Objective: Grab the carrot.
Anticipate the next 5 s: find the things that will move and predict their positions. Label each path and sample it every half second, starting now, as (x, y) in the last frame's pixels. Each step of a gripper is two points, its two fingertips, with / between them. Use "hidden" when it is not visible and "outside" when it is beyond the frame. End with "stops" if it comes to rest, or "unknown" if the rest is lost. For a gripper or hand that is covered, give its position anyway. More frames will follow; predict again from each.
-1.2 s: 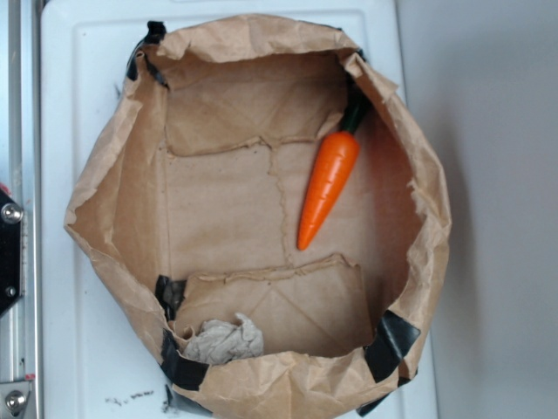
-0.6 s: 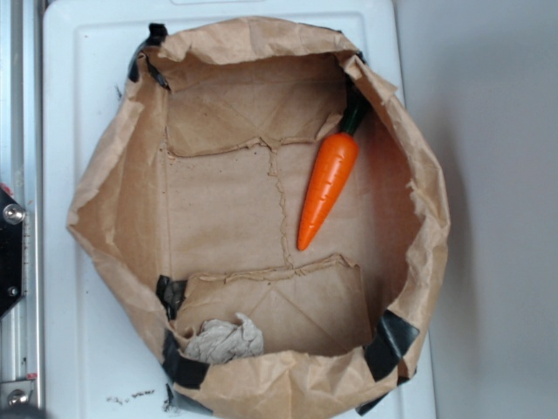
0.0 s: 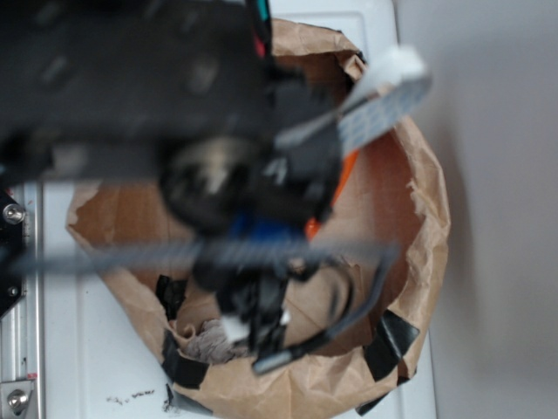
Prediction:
black robot gripper: (205, 218)/(292, 214) (135, 170)/(214, 150) (150, 170)/(226, 147) (193, 192)/(266, 161) (237, 204)/(307, 167) (264, 205)/(332, 165) (283, 202)/(347, 161) (299, 196)/(356, 161) (308, 189)/(357, 165) (314, 183)/(353, 171) (310, 183)/(350, 172)

